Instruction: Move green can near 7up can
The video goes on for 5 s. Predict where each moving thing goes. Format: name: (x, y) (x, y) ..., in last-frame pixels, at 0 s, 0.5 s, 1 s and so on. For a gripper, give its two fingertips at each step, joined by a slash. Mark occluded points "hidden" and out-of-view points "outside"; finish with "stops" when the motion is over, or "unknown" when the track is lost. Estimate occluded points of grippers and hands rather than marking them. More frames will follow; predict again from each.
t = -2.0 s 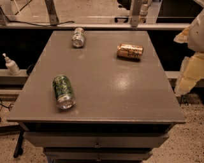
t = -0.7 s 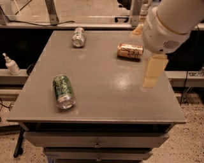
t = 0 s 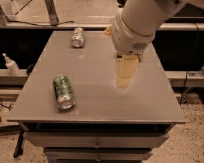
green can: (64, 92) (64, 92) (61, 96) (57, 100) (54, 102) (52, 103) stops
robot gripper: (121, 89)/(103, 34) (116, 88)/(86, 41) (107, 96)/(67, 67) (99, 102)/(54, 87) (91, 100)/(42, 88) (82, 98)/(31, 90) (76, 93)/(21, 84) (78, 87)/(25, 69) (81, 81)/(28, 58) (90, 80)/(40, 54) (98, 80)/(53, 51)

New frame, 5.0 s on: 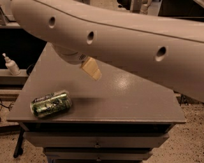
green can: (51, 104) (51, 104) (51, 104) (51, 104) (51, 104) (51, 104) (51, 104) (51, 104) (51, 104) (53, 101) (58, 93)
robot gripper: (98, 80)/(53, 51) (97, 82)/(53, 52) (93, 88)/(55, 53) (87, 96)/(56, 59) (80, 101)/(56, 63) (71, 104)/(56, 64) (62, 108)/(56, 66) (54, 114)/(51, 72) (50, 120)/(49, 77) (52, 119)/(52, 82) (60, 106)/(58, 87)

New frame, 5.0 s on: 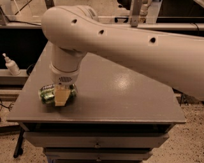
green can: (58, 93) (62, 77) (63, 73) (68, 64) (78, 45) (82, 33) (86, 27) (88, 25) (91, 28) (95, 32) (94, 36)
robot gripper: (60, 106)/(58, 87) (64, 90)/(62, 71) (65, 86)/(63, 66) (71, 77)/(67, 58) (82, 58)/(76, 40) (87, 44)/(79, 29) (90, 37)/(82, 23) (91, 35)/(84, 22) (94, 38)/(86, 25) (98, 41)/(90, 28) (98, 44)/(90, 32)

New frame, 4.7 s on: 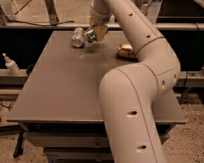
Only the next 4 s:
green can: (96, 33) (93, 37) (92, 40) (91, 43) stops
robot gripper: (99, 42)/(91, 29) (97, 46)/(89, 33) (96, 49)/(87, 36) (95, 51)/(86, 38) (101, 58)/(82, 31) (102, 57)/(84, 29) (103, 54)/(87, 21) (106, 53)/(93, 11) (114, 56)/(105, 6)

